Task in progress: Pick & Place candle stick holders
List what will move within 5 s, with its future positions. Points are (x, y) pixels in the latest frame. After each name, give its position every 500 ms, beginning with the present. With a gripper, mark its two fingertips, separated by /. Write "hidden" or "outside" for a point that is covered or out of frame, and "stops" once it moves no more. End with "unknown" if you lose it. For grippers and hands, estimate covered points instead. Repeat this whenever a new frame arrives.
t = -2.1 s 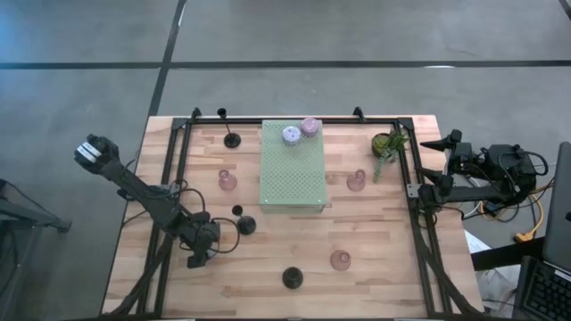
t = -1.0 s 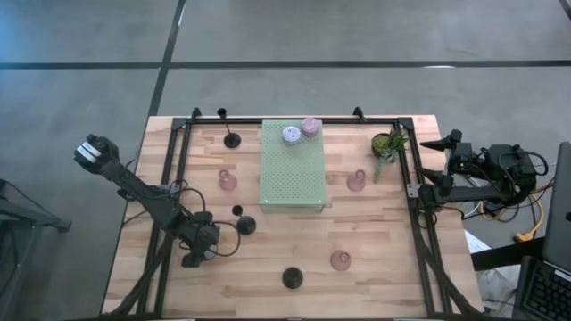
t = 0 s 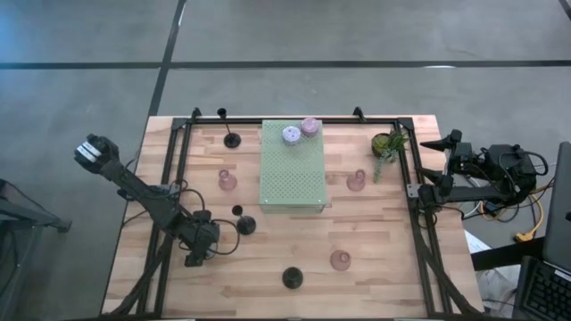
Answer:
blue patterned candle tin: (206, 251) hidden hidden hidden (208, 190) (229, 169) hidden hidden hidden hidden hidden
robot's left gripper: (215, 241)/(212, 259) (213, 242)/(214, 258) (208, 236)/(210, 253) (195, 223)/(199, 240) (197, 196)/(204, 212) (217, 164)/(224, 181) (250, 143)/(255, 160) (263, 128)/(267, 145) (268, 117)/(272, 133) (271, 116)/(275, 132) (275, 113)/(278, 129)

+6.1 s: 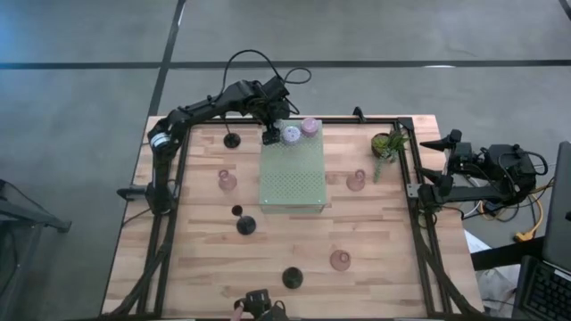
robot's left gripper: (275, 114)/(279, 130) (276, 114)/(279, 131) (276, 112)/(280, 131) (274, 108)/(279, 128) (261, 114)/(266, 132) (218, 120)/(225, 136) (204, 136)/(210, 148) (207, 147)/(215, 158) (207, 164)/(216, 175) (198, 140)/(211, 148) (206, 127)/(221, 134)

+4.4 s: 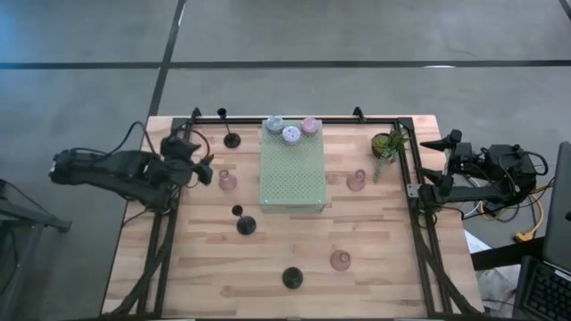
robot's left gripper: (201, 145)/(213, 154) (206, 130)/(220, 137) (215, 125)/(229, 131) (217, 121)/(231, 127) (215, 127)/(230, 130) (218, 124)/(233, 125) (216, 117)/(230, 118) (222, 113)/(235, 114) (231, 111)/(232, 111) stops

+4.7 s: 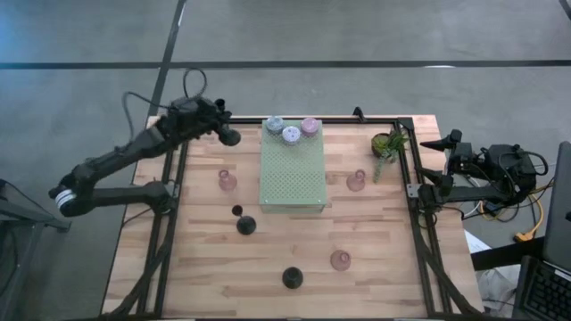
black candlestick holder: (227, 126) (245, 130) (262, 134) (271, 136) stops
robot's left gripper: (230, 110)/(230, 110) (244, 108)/(244, 109) (268, 117)/(268, 118) (278, 123)/(278, 123) (282, 121)/(282, 122) (285, 120)/(285, 121) (283, 120)/(283, 121) (281, 117)/(283, 123) (269, 119)/(273, 129) (240, 126)/(245, 136) (224, 141)/(226, 149)

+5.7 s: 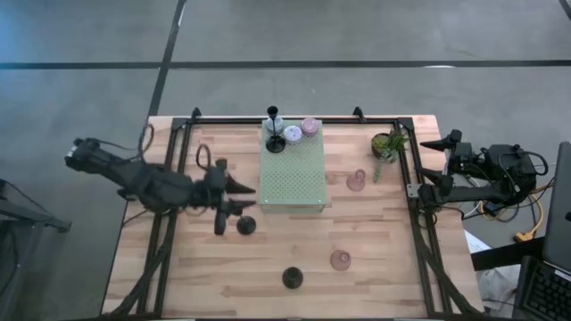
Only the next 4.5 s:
black candlestick holder: (293, 277) (293, 277) (293, 277) (293, 277) (293, 276) (293, 276) (297, 237) (301, 185) (298, 162) (297, 151)
robot's left gripper: (249, 182)/(250, 192) (268, 232)/(267, 243) (273, 258)/(272, 273) (289, 273)/(287, 287) (299, 273)/(297, 286) (302, 274)/(301, 279) (306, 254)/(306, 255) (298, 169)/(298, 170) (299, 136)/(300, 137) (299, 129)/(299, 129)

